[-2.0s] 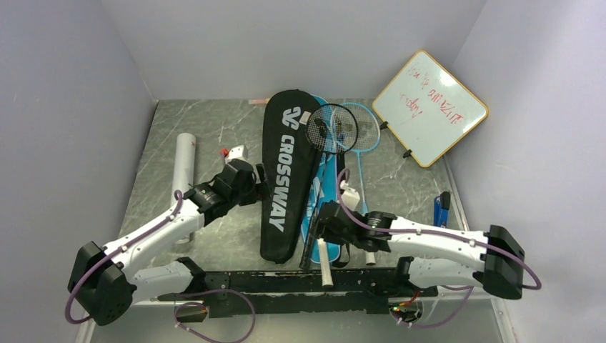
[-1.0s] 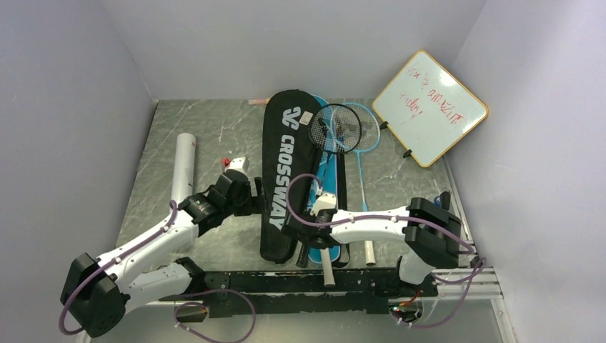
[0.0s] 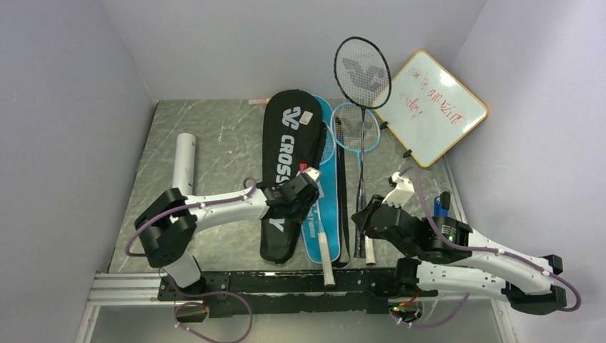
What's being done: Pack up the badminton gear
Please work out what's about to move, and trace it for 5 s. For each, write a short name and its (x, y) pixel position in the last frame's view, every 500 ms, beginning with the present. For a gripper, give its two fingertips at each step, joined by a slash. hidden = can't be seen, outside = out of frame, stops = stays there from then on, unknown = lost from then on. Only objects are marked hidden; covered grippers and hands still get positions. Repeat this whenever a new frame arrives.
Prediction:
black Crossway racket bag: (289, 169) (289, 169) (286, 168) (284, 166) (278, 164) (266, 161) (258, 158) (251, 156) (251, 154) (255, 154) (258, 155)
black badminton racket: (362, 139) (352, 147) (349, 165) (345, 184) (338, 198) (321, 204) (311, 210) (306, 216) (308, 219) (313, 216) (318, 208)
robot's left gripper: (292, 210)/(303, 216) (291, 212)/(298, 216) (293, 210)/(293, 211) (269, 195)/(270, 195) (257, 186)/(257, 186) (241, 184)/(241, 184) (217, 171)/(218, 171) (209, 166)/(209, 166) (213, 163)/(213, 163) (218, 164)/(219, 164) (223, 165)/(224, 165)
robot's right gripper: (355, 216)/(362, 217) (354, 222)/(360, 222) (360, 226)/(367, 226) (369, 243)/(376, 241) (370, 255)/(376, 253) (365, 264)/(371, 260) (366, 263)/(371, 259) (368, 268)/(372, 263) (372, 273)/(376, 268) (366, 261)/(371, 257) (366, 254)/(372, 250)

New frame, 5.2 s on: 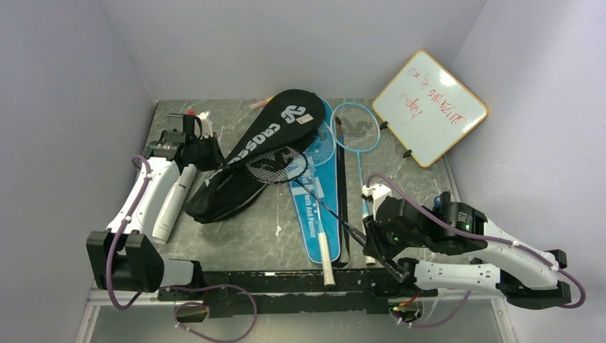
black Crossway racket bag: (259, 156) (268, 158) (279, 163) (279, 167) (264, 166) (256, 167) stops
black badminton racket: (320, 204) (317, 190) (317, 183) (300, 177) (281, 169) (269, 168) (266, 171) stops
robot's left gripper: (228, 166)/(228, 166) (243, 169)/(243, 169) (264, 182)/(264, 182) (279, 191)/(279, 192) (270, 200)/(271, 200) (250, 195)/(262, 196) (231, 199)/(245, 196) (232, 214)/(246, 208) (237, 216)/(246, 212) (244, 214)/(253, 210) (243, 214)/(255, 210)
robot's right gripper: (366, 250)/(372, 246) (350, 238)/(356, 235) (335, 228)/(342, 227) (303, 217)/(310, 217) (281, 212)/(287, 211) (281, 213)/(288, 212) (275, 213)/(285, 212) (281, 225)/(289, 225) (268, 218)/(273, 218) (263, 215)/(266, 215) (269, 212)/(272, 212)

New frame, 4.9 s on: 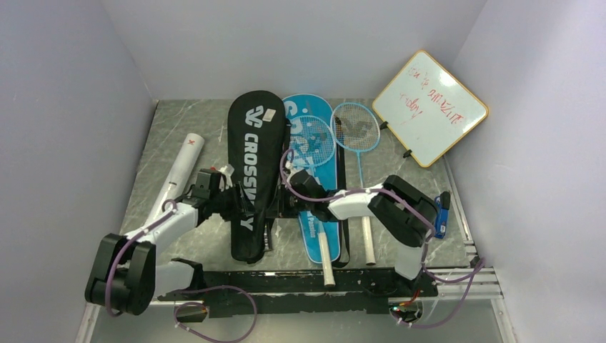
black Crossway racket bag: (256, 170) (256, 170) (256, 170) (256, 170) (260, 171) (276, 173) (281, 179) (282, 177) (283, 177) stops
black badminton racket: (261, 171) (261, 171) (261, 171) (262, 171) (266, 172) (282, 175) (285, 180) hidden hidden hidden hidden
robot's left gripper: (246, 215)/(257, 211) (244, 208)/(258, 204) (249, 208)/(264, 206) (249, 211)/(263, 210) (255, 200)/(269, 200) (276, 217)/(293, 222) (288, 236)/(310, 243) (287, 242)/(311, 249) (281, 241)/(305, 246) (296, 239)/(316, 245) (283, 242)/(303, 247)
robot's right gripper: (266, 215)/(269, 215) (280, 197)/(283, 197) (272, 190)/(279, 192) (272, 188)/(274, 189) (275, 182)/(275, 182) (290, 180)/(291, 180) (296, 187)/(296, 187) stops

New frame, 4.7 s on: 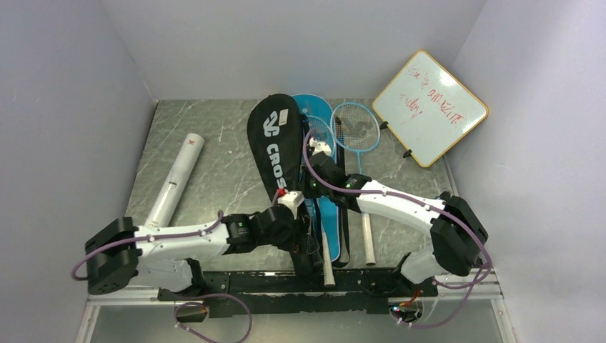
black Crossway racket bag: (285, 176) (289, 178) (290, 187) (290, 194) (289, 194) (287, 193) (287, 192) (287, 191) (294, 187) (295, 202) (295, 211)
robot's left gripper: (296, 242)/(318, 247) (278, 243)/(300, 249) (284, 223)/(307, 231) (265, 213)/(288, 217) (266, 228)/(287, 232) (268, 230)/(287, 233) (269, 230)/(284, 231) (270, 230)/(284, 230) (272, 214)/(274, 214) (268, 190)/(268, 190) (267, 185)/(275, 185)
robot's right gripper: (298, 188)/(299, 188) (300, 189)/(301, 189) (304, 202)/(305, 202) (313, 193)/(327, 196) (312, 175)/(320, 178) (307, 170)/(315, 173) (311, 168)/(323, 172) (311, 168)/(315, 169) (313, 157)/(313, 157) (322, 185)/(322, 185) (334, 183)/(344, 186)

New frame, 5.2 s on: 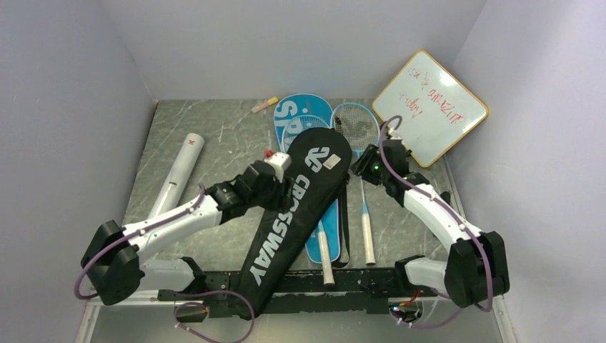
robot's left gripper: (276, 197)/(293, 203) (279, 224)/(299, 242) (282, 239)/(301, 259) (278, 243)/(292, 257) (285, 244)/(286, 244) (285, 244)/(286, 245) (285, 244)/(286, 245) (283, 240)/(283, 240) (280, 236)/(281, 236) stops
robot's right gripper: (351, 168)/(360, 172) (353, 169)/(359, 172) (352, 177)/(356, 179) (354, 176)/(359, 178) (353, 174)/(356, 175) (349, 173)/(355, 173) (349, 172)/(354, 172) (350, 175)/(355, 175) (346, 171)/(353, 170) (344, 166)/(351, 164) (343, 167)/(350, 165)

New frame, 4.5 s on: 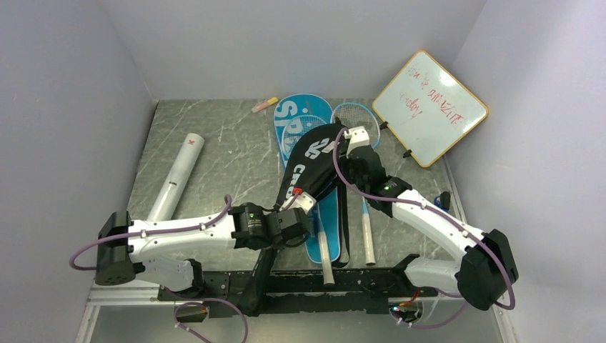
robot's right gripper: (345, 166)/(351, 164) (342, 167)/(350, 165) (341, 163)/(348, 161) (341, 163)/(348, 161) (342, 163)/(344, 162) (343, 164)/(344, 164) (337, 171)/(338, 170) (345, 174)/(357, 171) (335, 162)/(343, 156) stops

